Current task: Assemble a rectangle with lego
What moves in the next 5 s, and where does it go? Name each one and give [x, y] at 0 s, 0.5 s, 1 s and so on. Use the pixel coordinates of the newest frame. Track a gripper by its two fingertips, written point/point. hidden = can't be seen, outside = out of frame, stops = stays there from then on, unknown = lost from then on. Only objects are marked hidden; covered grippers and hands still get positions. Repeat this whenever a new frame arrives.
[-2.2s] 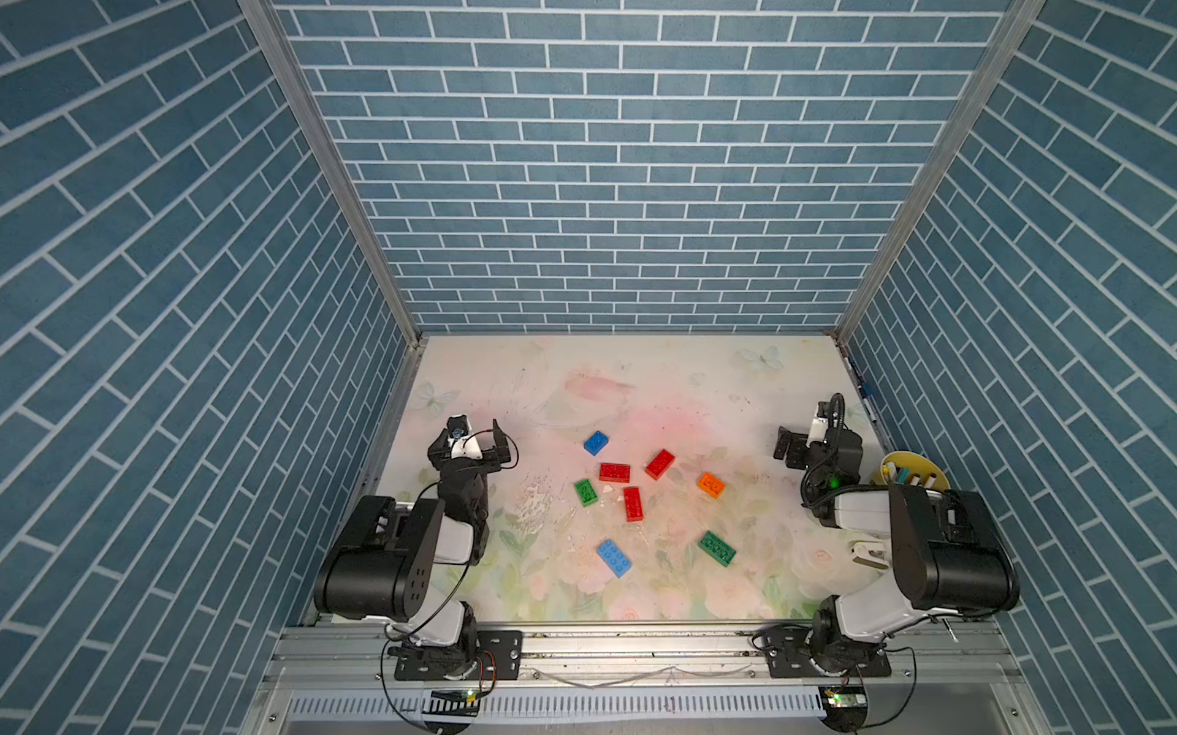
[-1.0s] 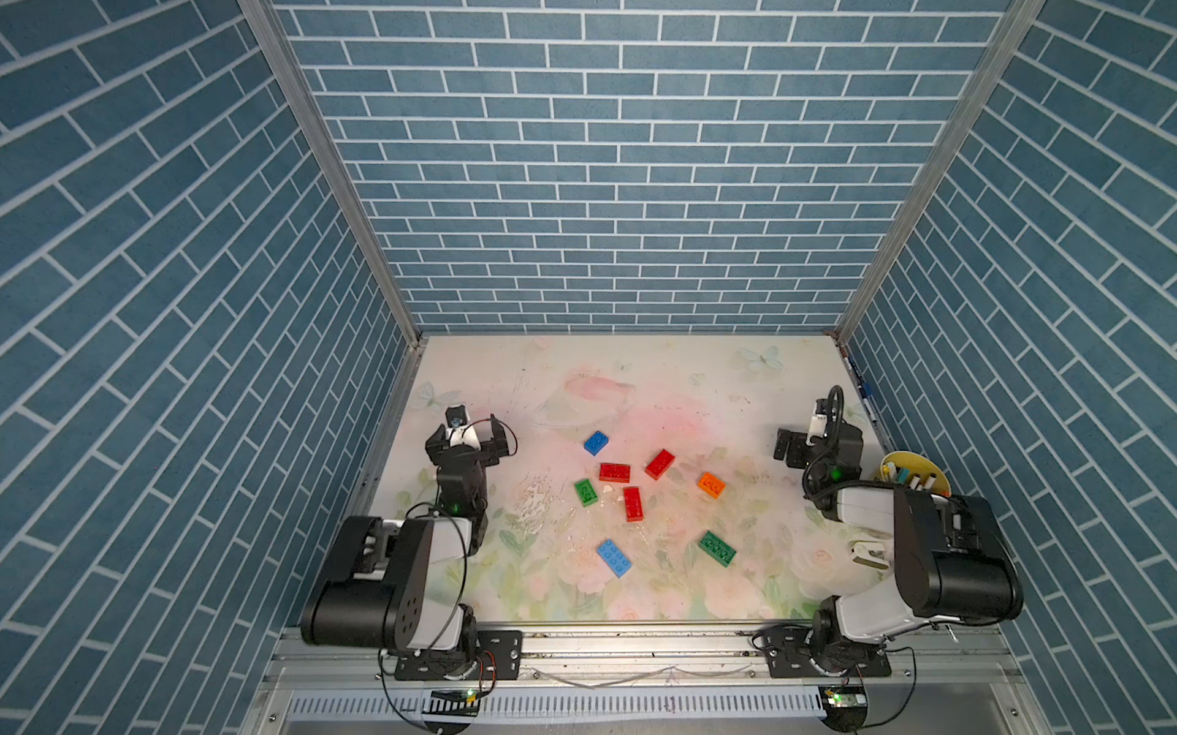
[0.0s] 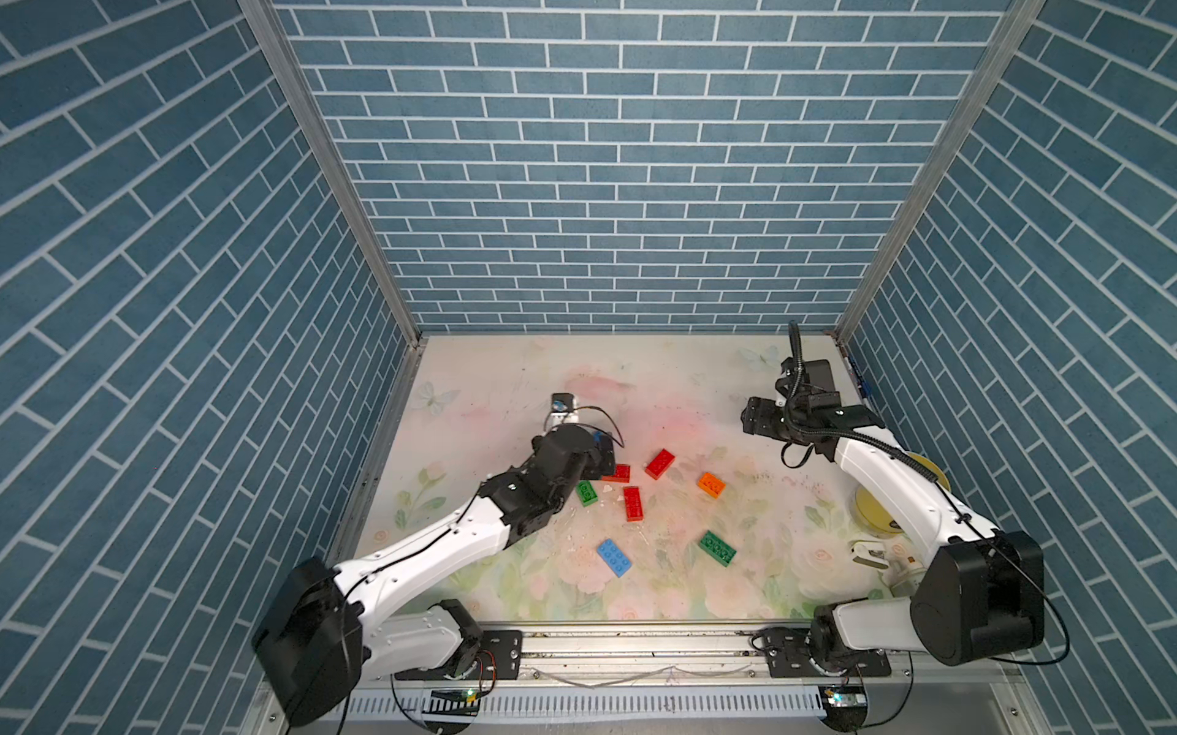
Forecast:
red lego brick: [658, 463] hidden hidden hidden hidden [649, 402] [654, 399] [657, 396] [659, 396] stops
robot's left gripper: [563, 437]/[609, 436] [641, 444]/[674, 468] [646, 445]/[670, 471] [649, 463]/[660, 474] [650, 446]/[659, 455] [638, 410]/[648, 417] [650, 410]/[657, 417] [653, 407]/[659, 413] [656, 409]/[661, 414] stops
robot's right gripper: [744, 416]/[779, 424] [750, 441]/[785, 449] [750, 444]/[786, 451] [750, 444]/[786, 451] [740, 430]/[774, 437] [702, 389]/[716, 387] [668, 398]/[677, 391] [662, 394]/[668, 387] stops

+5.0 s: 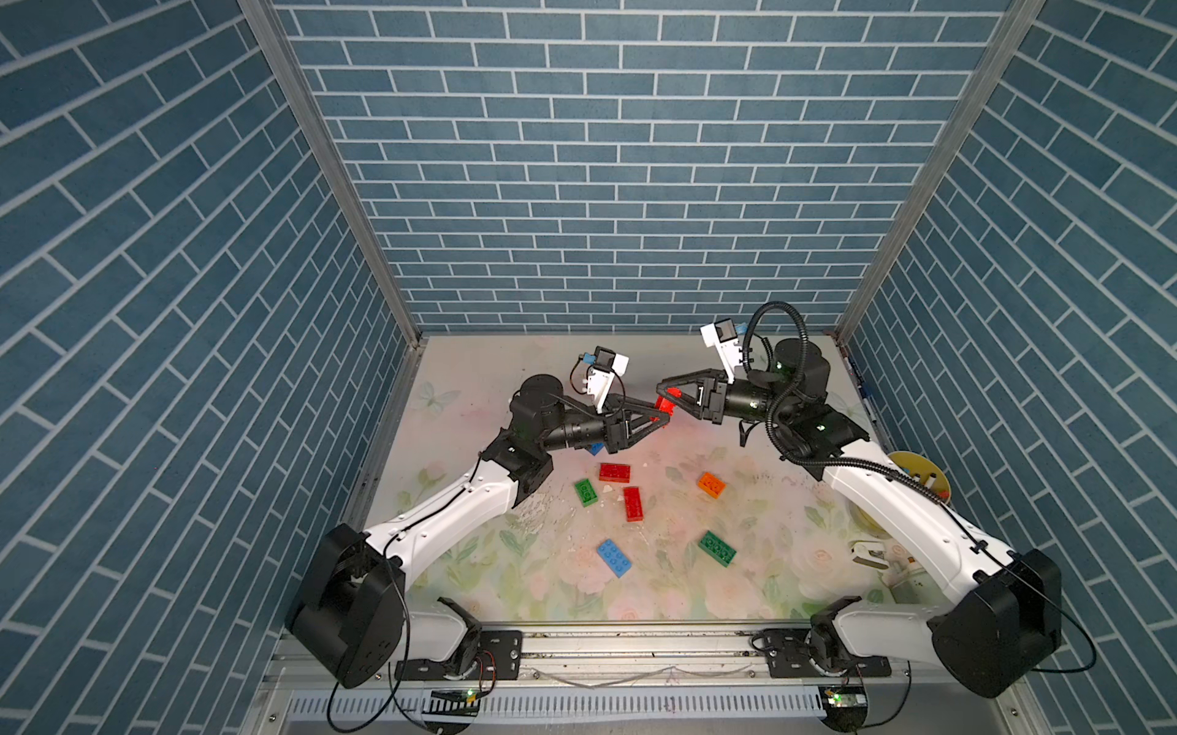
red lego brick: [666, 401] [677, 401] [691, 421] [689, 456] stops
robot's left gripper: [662, 411]/[667, 416] [639, 396]/[664, 414] [559, 390]/[606, 406] [566, 414]/[612, 436] [566, 417]/[611, 439] [569, 419]/[613, 441] [574, 422]/[618, 445] [595, 439]/[635, 472] stops
robot's right gripper: [659, 387]/[664, 383] [666, 387]/[673, 385] [688, 406]/[703, 406] [676, 446]/[691, 444] [676, 454]/[691, 451] [675, 453]/[691, 450] [671, 451]/[696, 446] [695, 489]/[728, 482] [693, 490]/[726, 477] [693, 490]/[715, 482] [699, 491]/[711, 487]

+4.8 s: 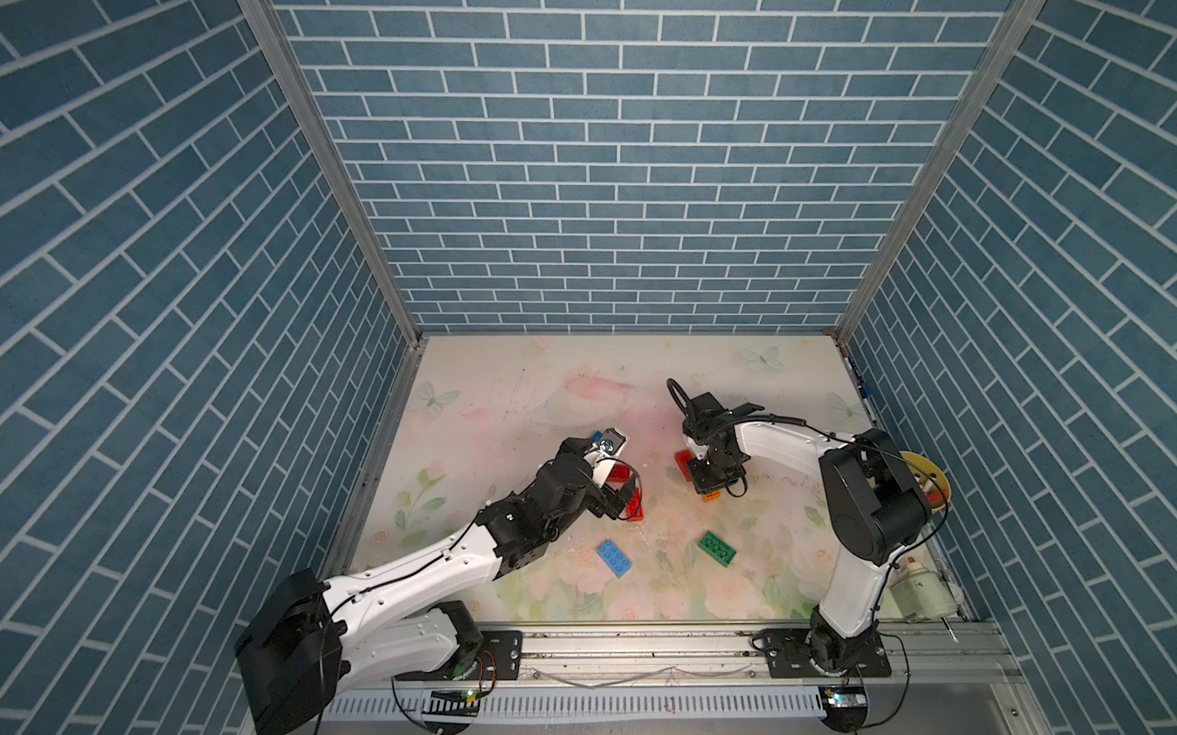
orange lego brick: [708, 489] [695, 447] [679, 430] [668, 442] [663, 447] [660, 450] [665, 450] hidden hidden hidden hidden
robot's left gripper: [595, 442]/[635, 475] [600, 437]/[639, 473] [625, 420]/[662, 466] [650, 422]/[680, 469] [661, 429]/[681, 462] [660, 433]/[677, 461] [659, 438]/[674, 466] [670, 463]/[682, 487] [668, 489]/[678, 511] stops
robot's right gripper: [699, 491]/[710, 487] [687, 447]/[698, 445] [671, 428]/[676, 429] [660, 441]/[663, 442] [654, 450]/[656, 451] [652, 450]/[655, 450] [707, 413]/[724, 416] [791, 435]/[818, 442] [792, 437]/[820, 445] [786, 434]/[813, 442] [780, 434]/[810, 442]

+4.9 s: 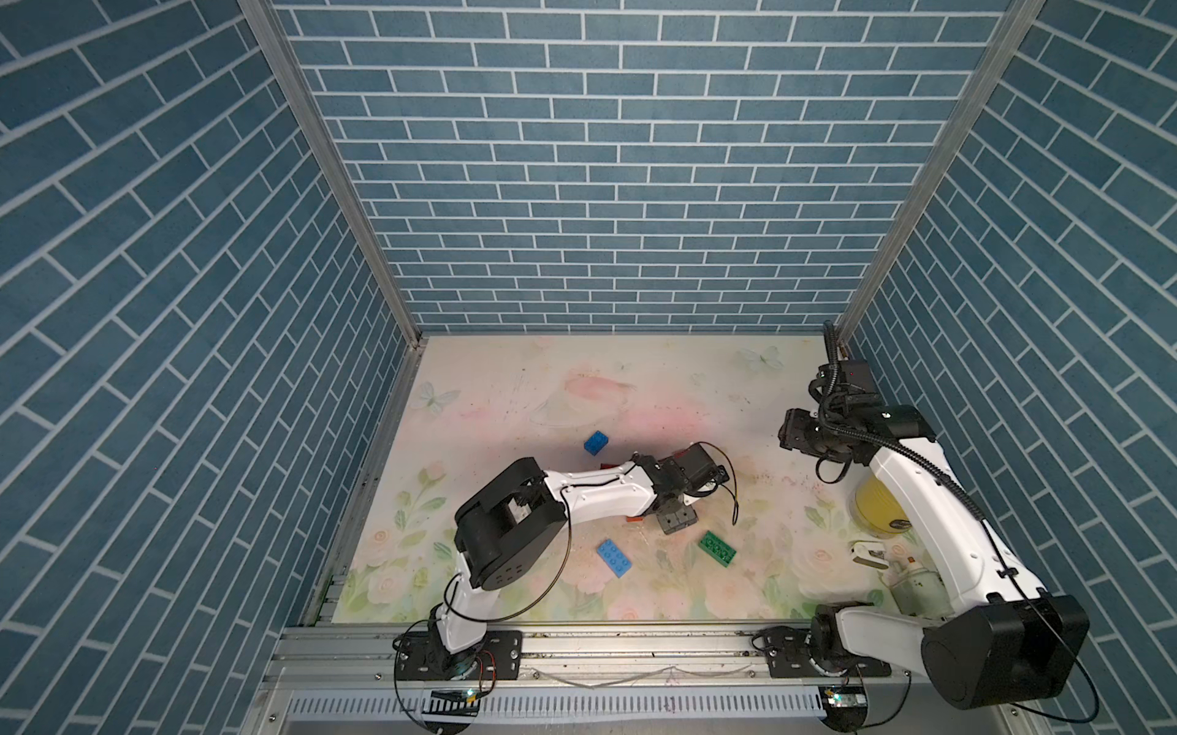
orange lego brick: hidden [682, 492] [682, 492] hidden [686, 491] [687, 461] [690, 453] [691, 452] [689, 451] [688, 450] hidden
robot's left gripper: [667, 486]/[681, 517] [637, 429]/[675, 465] [572, 427]/[618, 446] [570, 429]/[613, 442] [569, 431]/[612, 443] [569, 431]/[612, 443] [577, 435]/[618, 450] stops
robot's right gripper: [781, 434]/[811, 442] [728, 457]/[754, 457] [692, 492]/[716, 486] [678, 503]/[698, 493] [676, 492]/[689, 485] [676, 473]/[688, 468] [682, 449]/[695, 445] stops

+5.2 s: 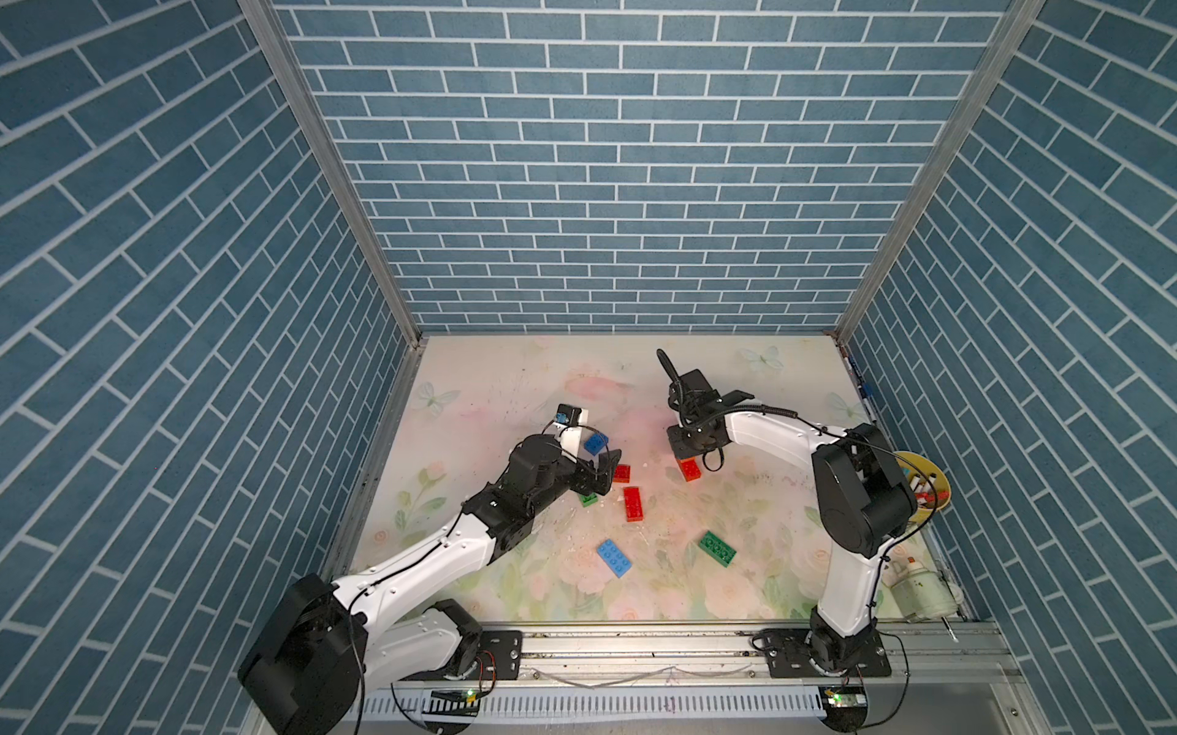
robot's left gripper: [578, 438]/[619, 453] [578, 438]/[619, 453] [577, 439]/[619, 453] [577, 439]/[619, 454] [576, 439]/[618, 454] [575, 439]/[617, 453] [555, 425]/[600, 437] [550, 429]/[596, 438] [600, 448]/[645, 471] [697, 500]/[729, 541] [704, 524]/[738, 564]
robot's right gripper: [678, 450]/[690, 446] [684, 455]/[697, 452] [696, 460]/[709, 457] [693, 456]/[706, 455] [692, 454]/[705, 453] [690, 449]/[703, 449] [686, 444]/[699, 444] [683, 444]/[700, 444] [712, 432]/[740, 436] [767, 455]/[798, 468] [769, 459]/[810, 479]

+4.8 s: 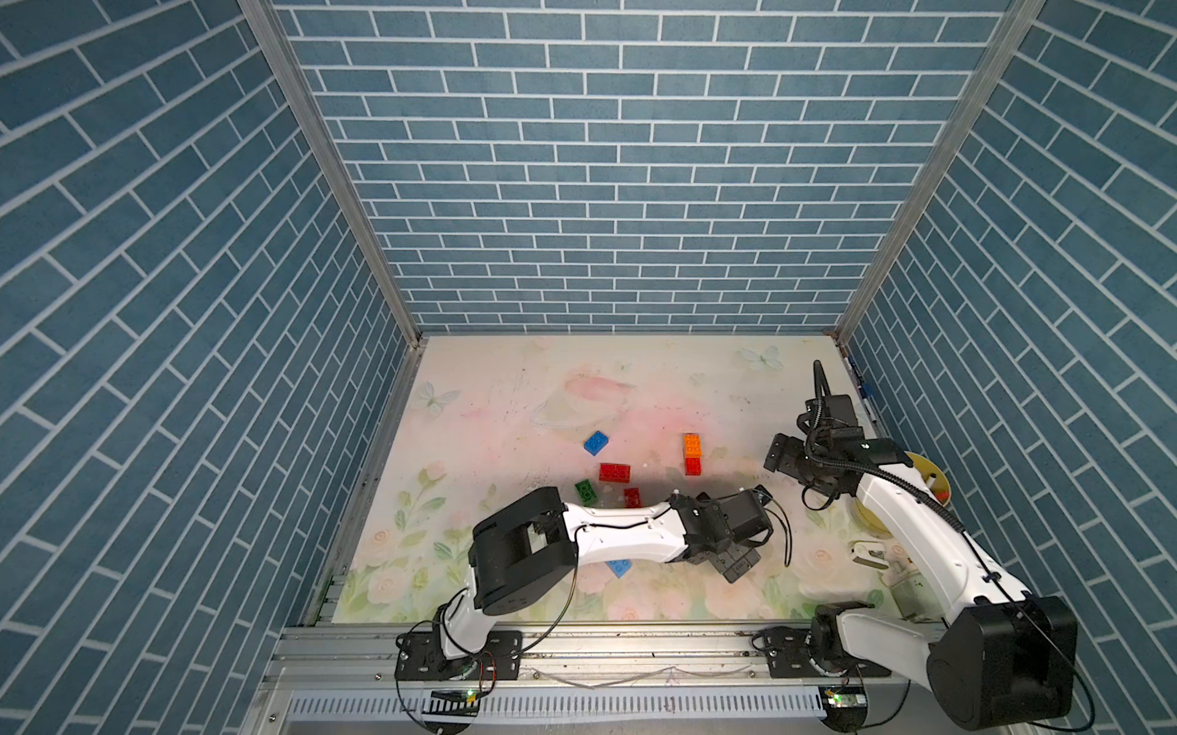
long dark green lego brick: hidden hidden hidden [644, 485] [627, 461] [649, 450] [642, 433] [642, 429] [671, 434] [701, 439] hidden
robot's left gripper: [709, 515]/[743, 556] [703, 531]/[732, 565] [690, 516]/[713, 542] [634, 471]/[663, 499] [615, 445]/[649, 472] [637, 431]/[671, 458] [632, 418]/[666, 442] [632, 412]/[667, 435] [602, 419]/[651, 452] [582, 427]/[629, 454] [588, 429]/[634, 458]
robot's right gripper: [769, 458]/[810, 477] [769, 460]/[809, 480] [770, 457]/[807, 478] [715, 423]/[730, 440] [650, 420]/[656, 433] [633, 426]/[638, 438] [634, 426]/[638, 435] [637, 426]/[639, 432] [660, 411]/[667, 416] [719, 484]/[736, 485] [730, 511]/[747, 507]

